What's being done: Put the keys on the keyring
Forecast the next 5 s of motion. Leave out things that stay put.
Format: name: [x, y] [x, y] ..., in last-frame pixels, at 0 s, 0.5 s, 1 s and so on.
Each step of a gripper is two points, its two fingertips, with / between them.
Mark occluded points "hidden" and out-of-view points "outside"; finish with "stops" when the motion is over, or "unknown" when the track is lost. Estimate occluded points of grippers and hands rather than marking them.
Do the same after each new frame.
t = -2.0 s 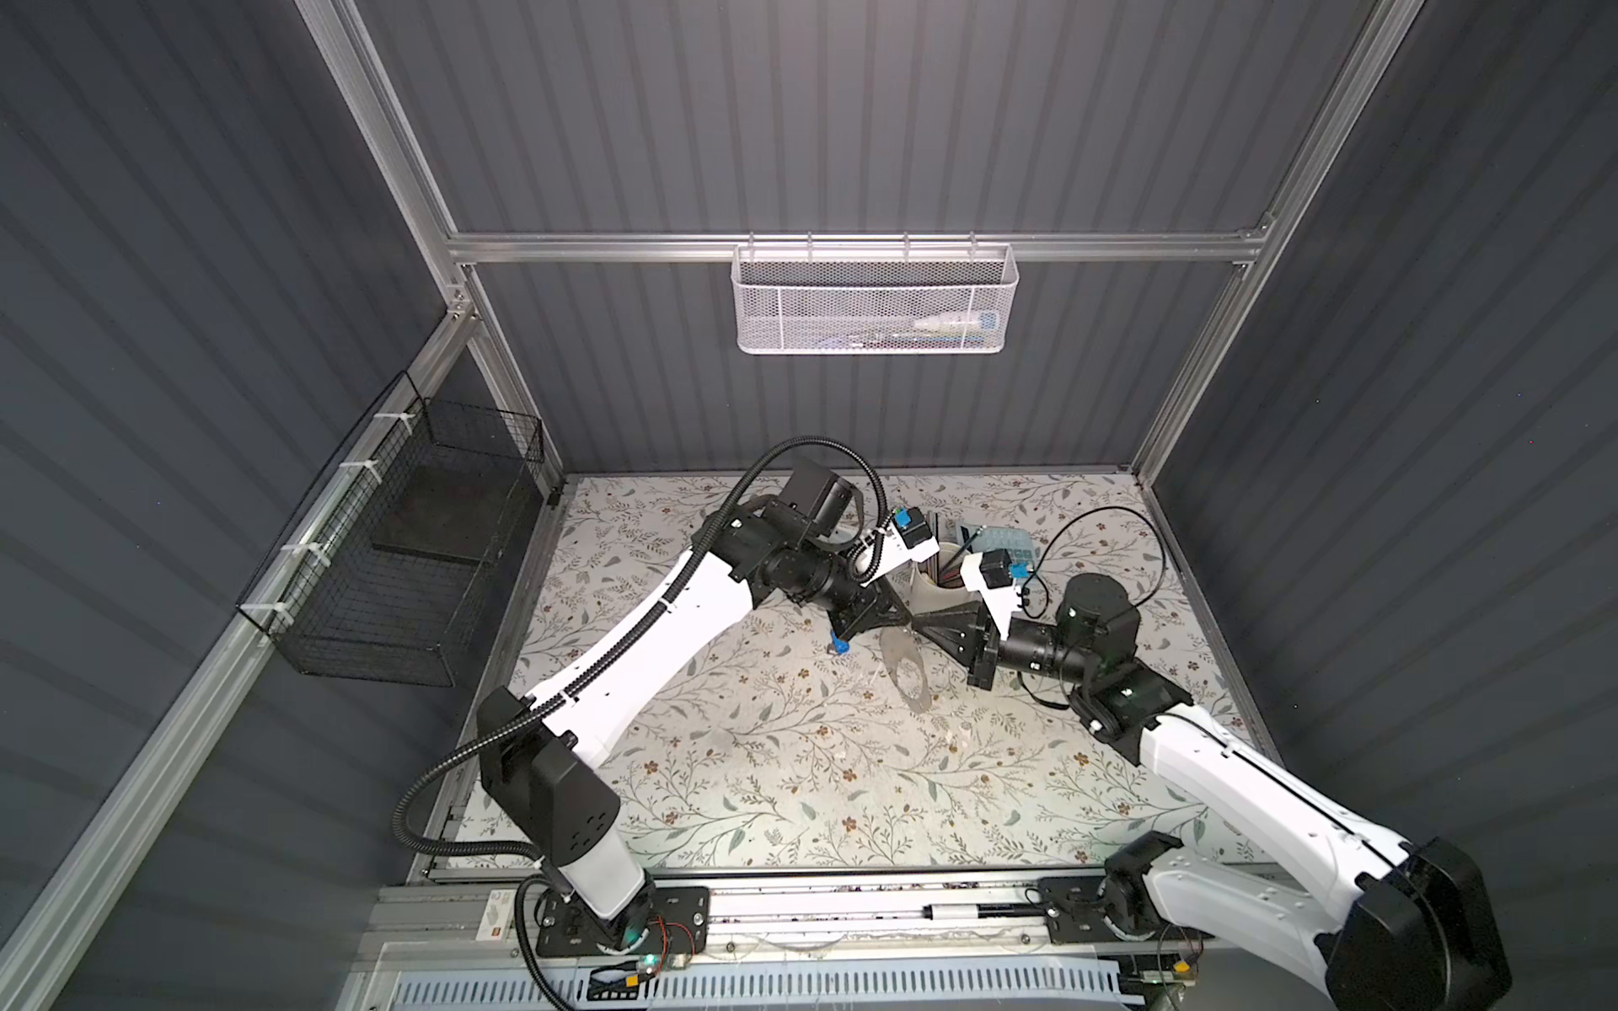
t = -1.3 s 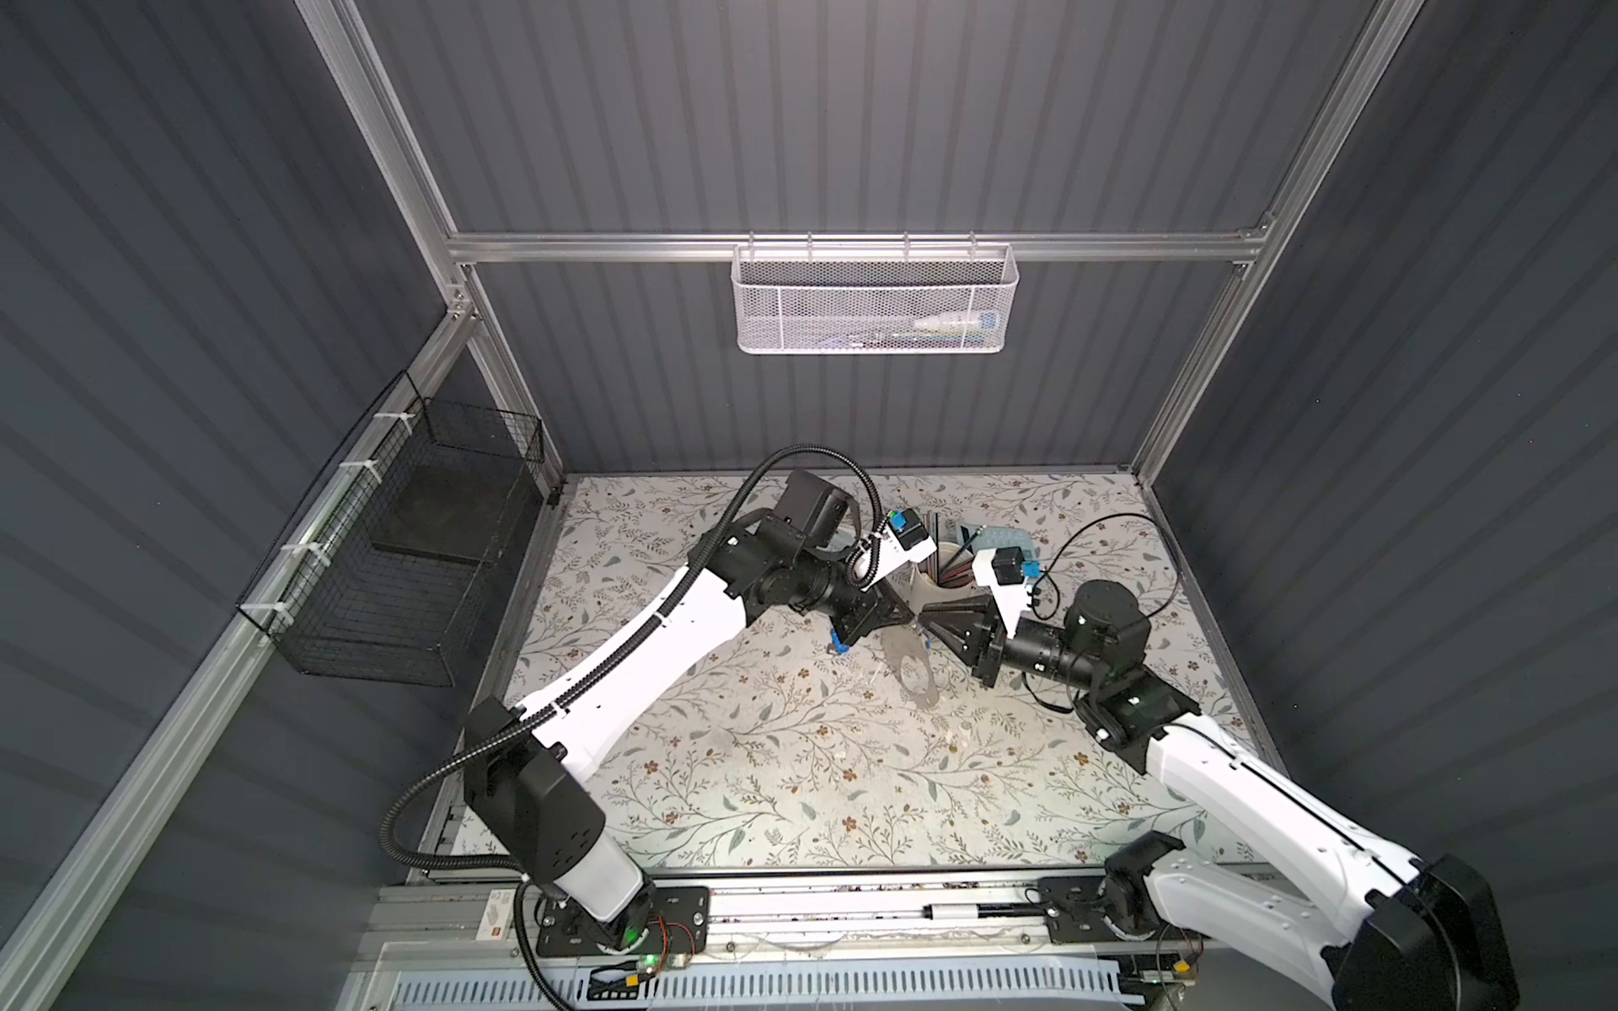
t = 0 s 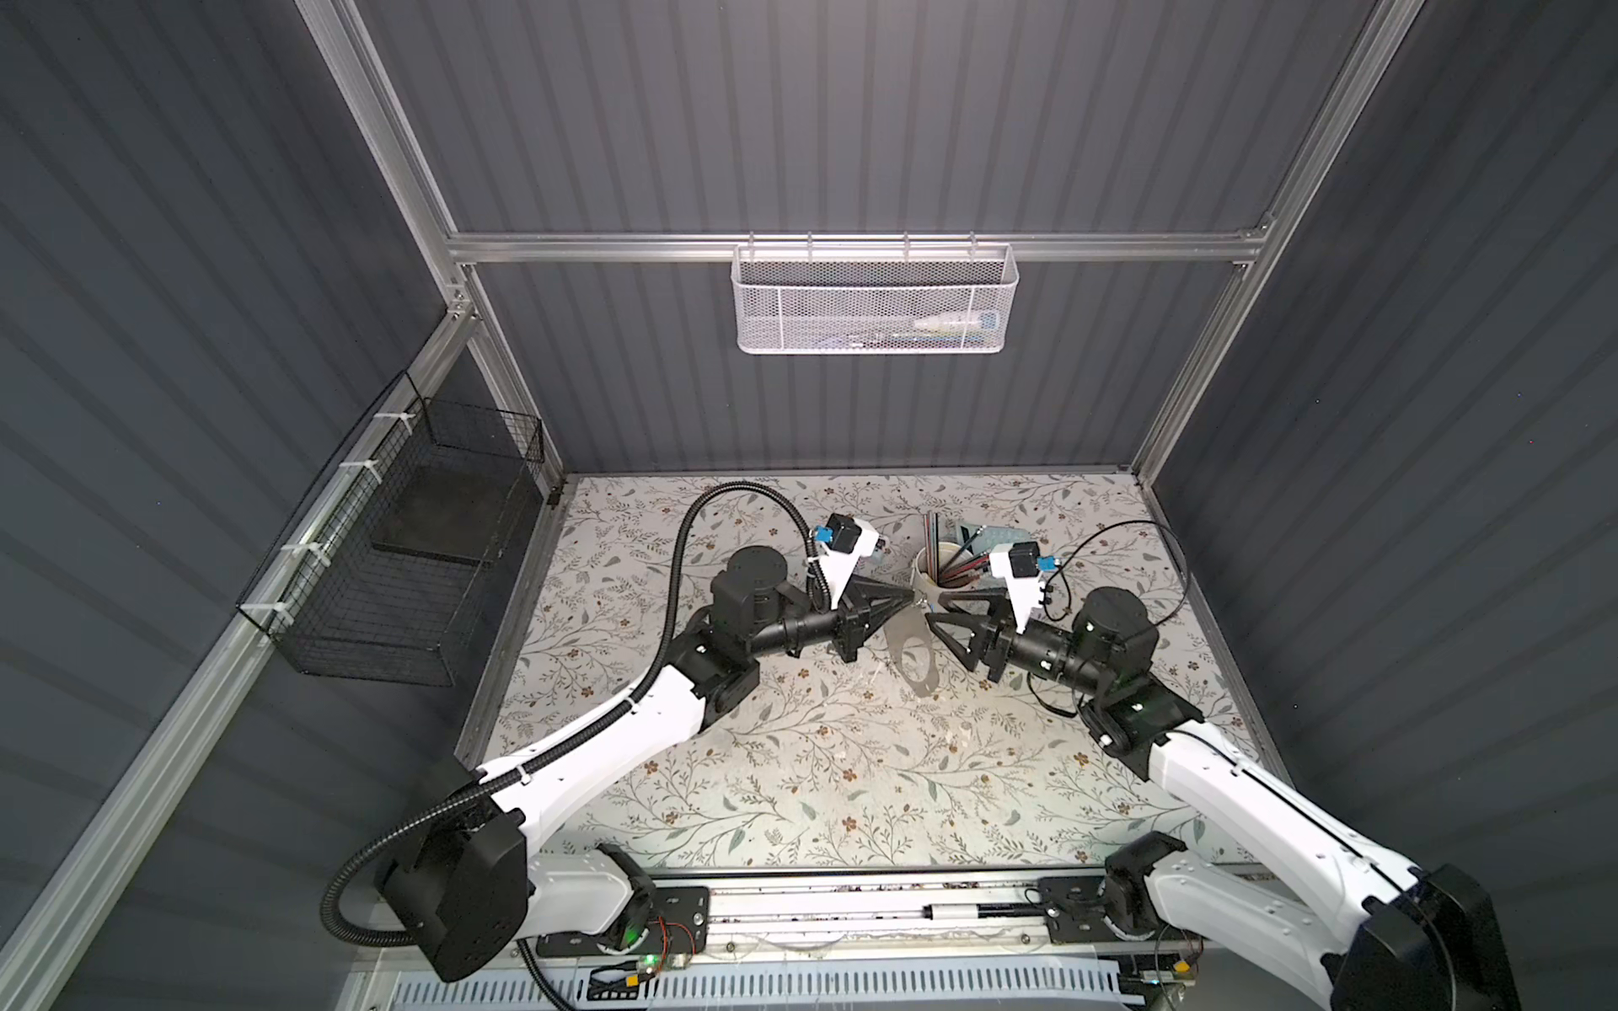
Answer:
robot's right gripper: [925, 617]/[939, 599] [919, 620]/[928, 607] [921, 615]/[923, 614] [916, 618]/[917, 616] [917, 619]/[918, 618] [916, 624]/[917, 623] [913, 625]/[914, 624] [916, 638]/[923, 631] [959, 601]/[978, 589] [939, 592]/[950, 578] [935, 585]/[939, 575]

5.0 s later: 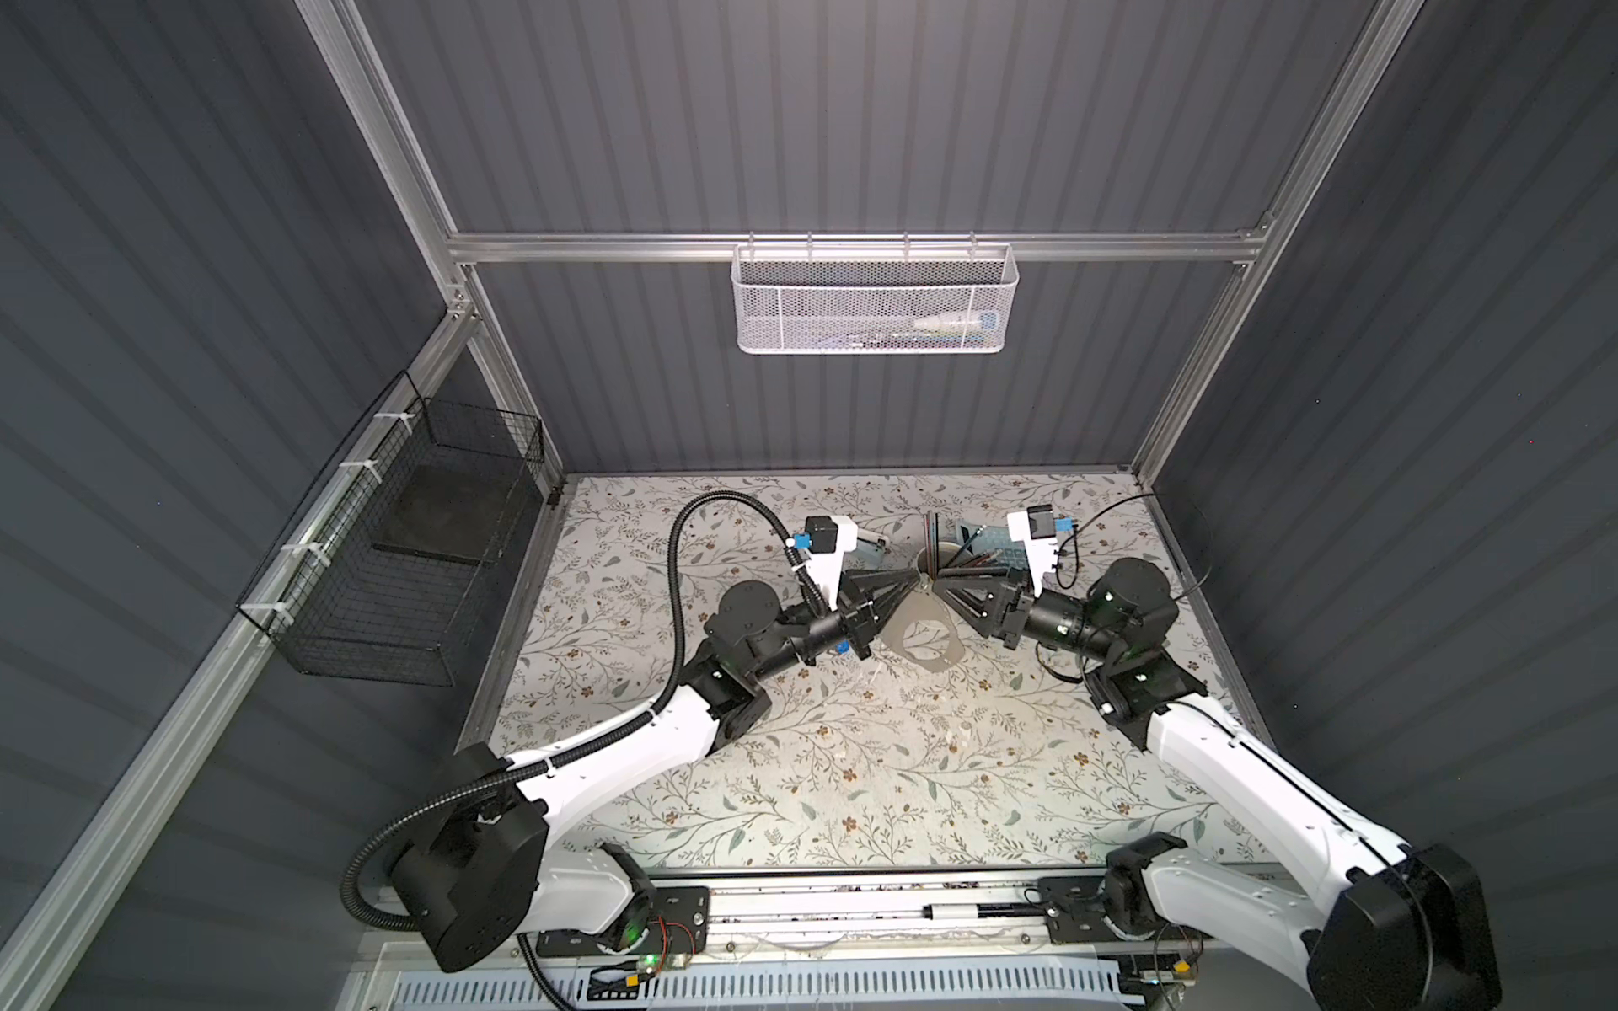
metal keyring plate: [923, 627] [917, 630] [917, 629] [916, 632] [914, 634] [912, 645] [909, 658] stops
blue-headed key: hidden hidden hidden hidden [915, 622] [919, 634] [923, 647] [921, 648] [916, 651] stops
robot's left gripper: [917, 575]/[918, 576] [919, 578]/[919, 578] [919, 577]/[919, 578] [919, 578]/[920, 578] [909, 584]/[911, 585] [861, 585]/[880, 611] [878, 590]/[890, 626] [895, 602]/[902, 635] [896, 610]/[900, 639] [898, 620]/[901, 635] [905, 634]/[905, 635]
robot's right gripper: [935, 585]/[939, 575] [949, 572]/[951, 564] [930, 583]/[930, 578] [923, 588]/[923, 586] [920, 597]/[920, 597] [924, 610]/[924, 609] [924, 625]/[924, 624] [918, 632]/[919, 631] stops

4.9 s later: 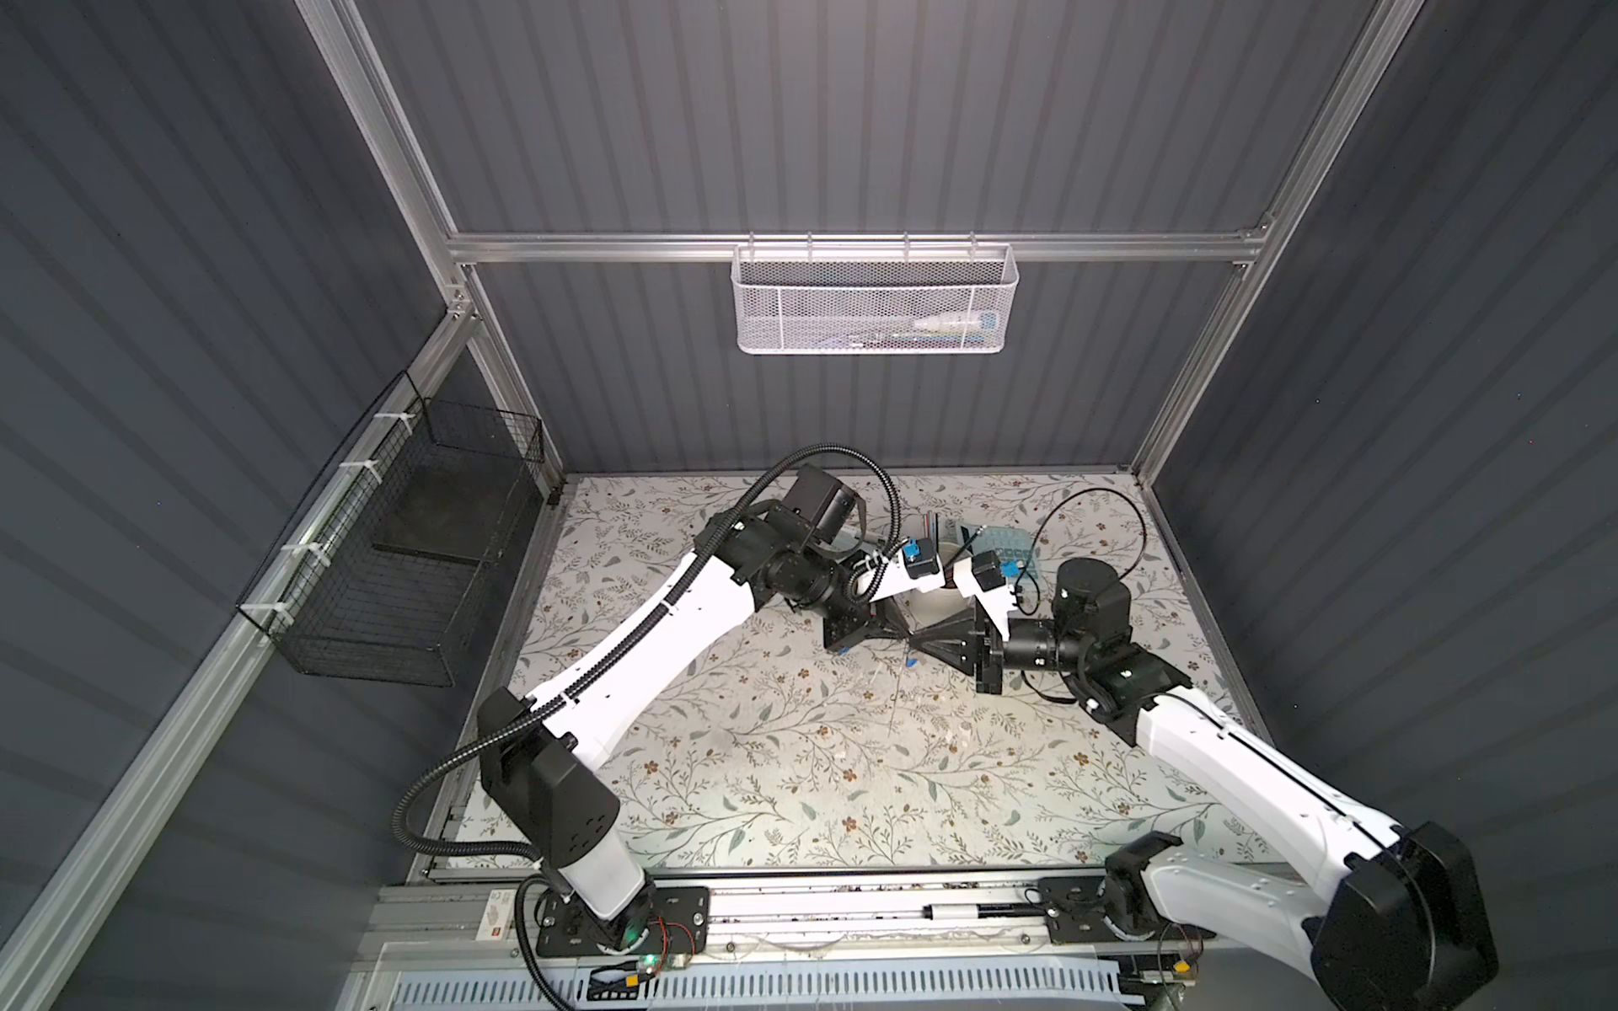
metal keyring plate: [903, 667] [900, 670] [903, 667] [914, 648] [923, 636] [931, 635] [935, 638] [935, 641] [935, 645] [922, 645] [908, 645]
robot's left gripper: [905, 630]/[906, 636] [905, 638]/[905, 638] [905, 626]/[906, 627] [922, 597]/[922, 598] [934, 594]/[934, 595] stops
robot's right gripper: [910, 642]/[911, 640] [912, 643]/[912, 638] [935, 623]/[944, 603] [938, 627]/[948, 600] [930, 618]/[939, 596] [949, 620]/[966, 596] [939, 614]/[956, 591] [934, 605]/[944, 592] [934, 605]/[936, 602] [933, 608]/[935, 606] [922, 611]/[924, 609]

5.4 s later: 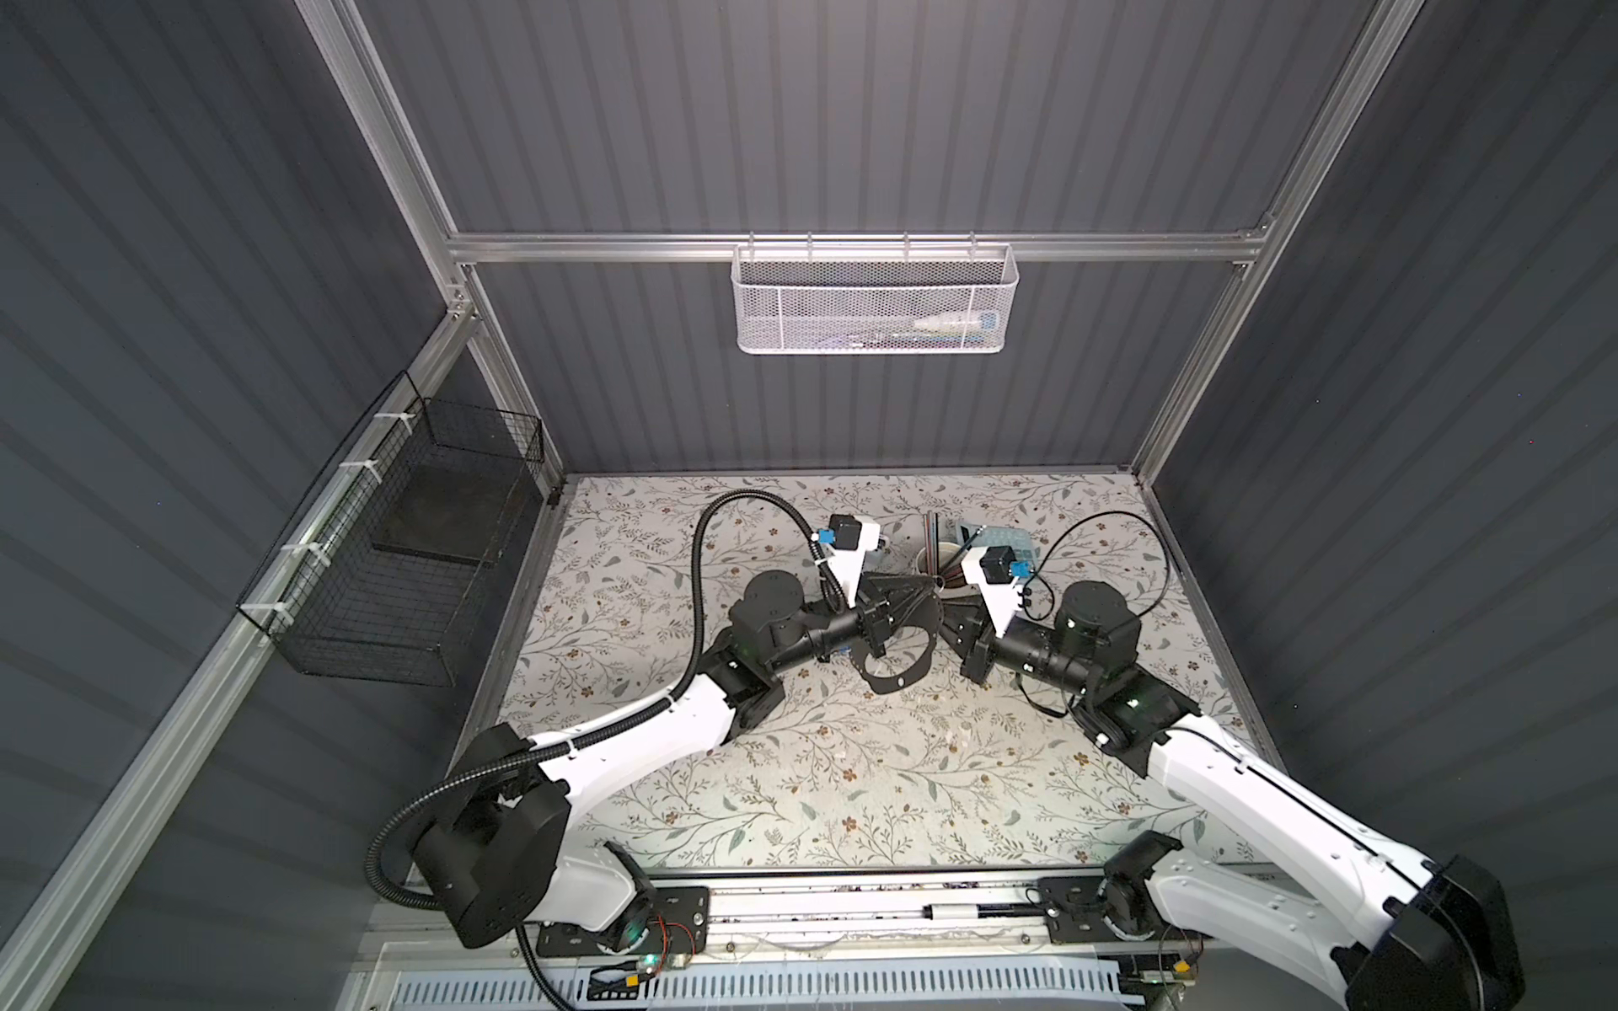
metal keyring plate: [898, 645] [918, 633] [933, 639] [928, 634] [941, 629] [935, 633] stops
robot's right gripper: [917, 609]/[919, 607] [925, 625]/[939, 608] [959, 601]/[988, 581] [955, 584]/[970, 571] [955, 581]/[962, 571] [947, 582]/[949, 578] [945, 585]/[947, 582] stops

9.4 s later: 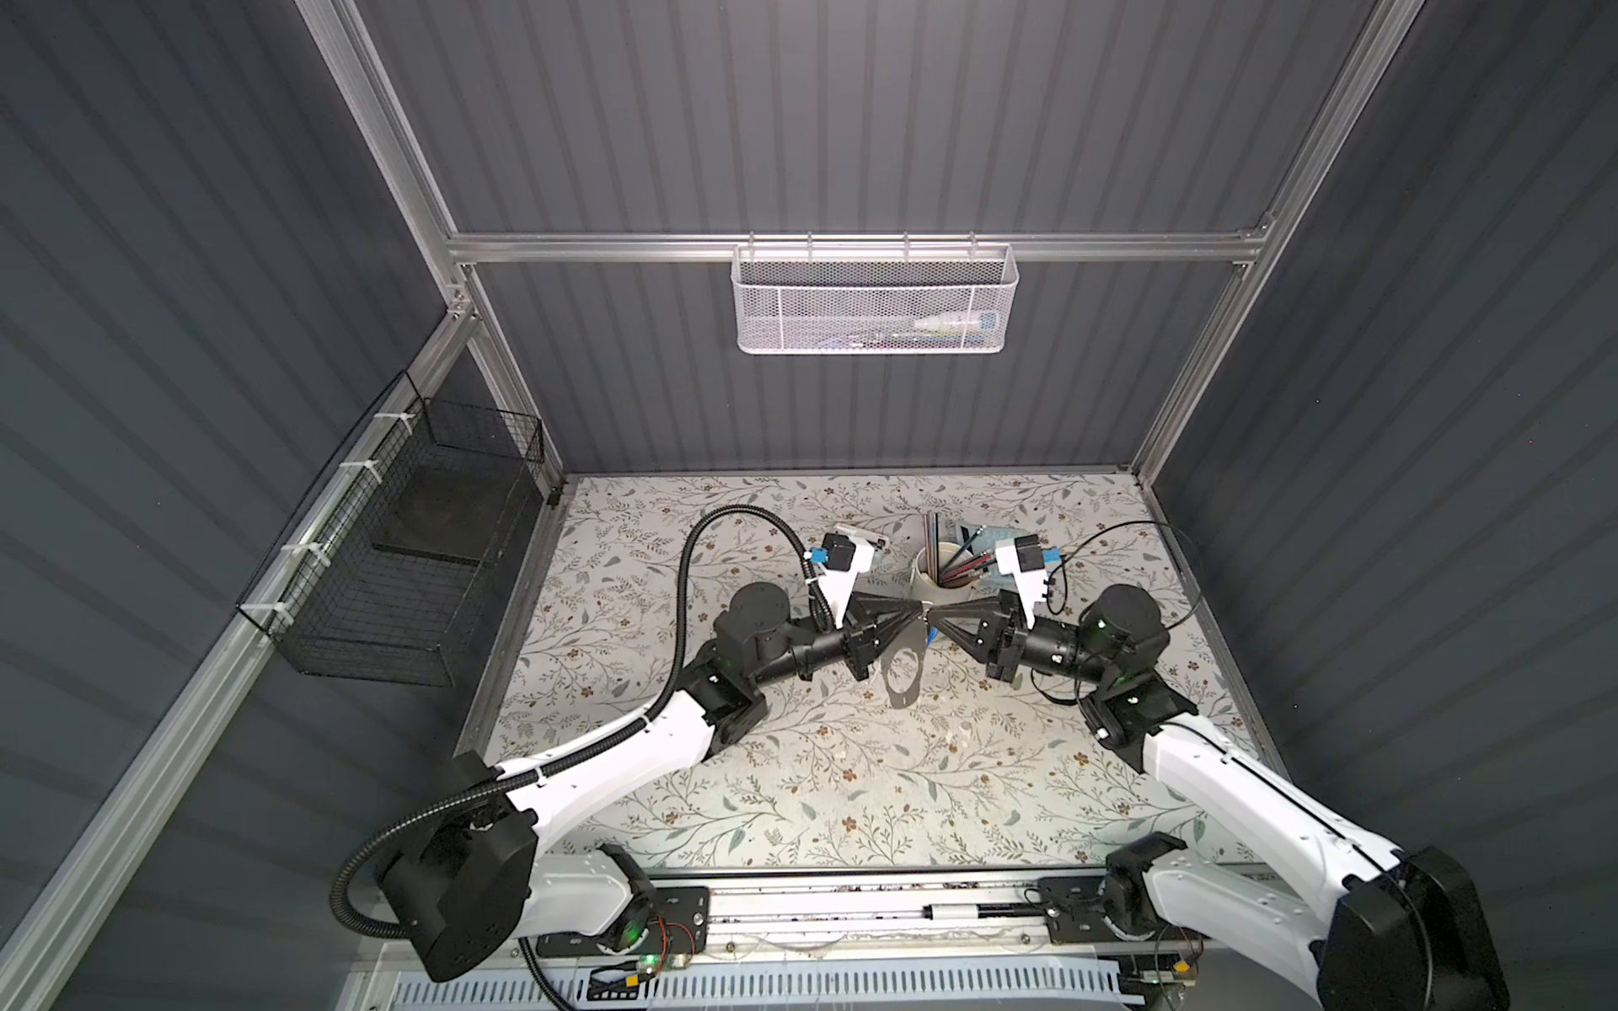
robot's left gripper: [921, 608]/[922, 609] [894, 587]/[909, 621] [906, 604]/[913, 632] [915, 616]/[919, 636] [919, 625]/[921, 639] [923, 639]/[923, 640] [921, 632]/[921, 633] [931, 629]/[931, 629] [938, 620]/[939, 621] [935, 604]/[936, 605] [934, 596]/[934, 597]

